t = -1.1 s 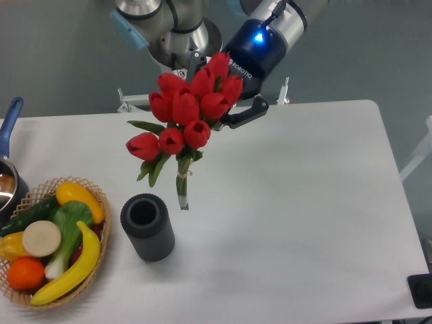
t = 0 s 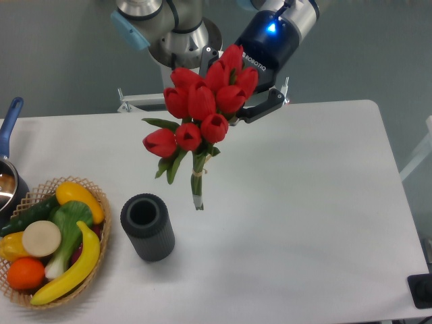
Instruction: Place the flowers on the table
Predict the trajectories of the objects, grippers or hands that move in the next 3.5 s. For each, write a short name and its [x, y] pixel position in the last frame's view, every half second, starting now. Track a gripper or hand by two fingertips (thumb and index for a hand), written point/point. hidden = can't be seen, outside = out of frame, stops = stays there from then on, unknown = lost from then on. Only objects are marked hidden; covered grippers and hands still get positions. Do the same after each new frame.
red tulip bouquet: [201, 117] [250, 151] [284, 181] [292, 203] [288, 214] [285, 220] [281, 223] [272, 217]
dark gray ribbed cylindrical vase: [148, 227] [148, 227] [148, 227] [149, 226] [155, 219] [159, 215] stops
human hand: outside outside [124, 311]/[112, 274] [135, 297]/[126, 260] [142, 286]/[142, 249] outside outside outside
gripper: [214, 134]/[195, 121] [258, 164]/[239, 155] [307, 180]/[287, 175] [310, 192]/[294, 188] [306, 204]/[291, 200] [299, 210]/[285, 205] [301, 214]/[280, 206] [305, 214]/[271, 200]

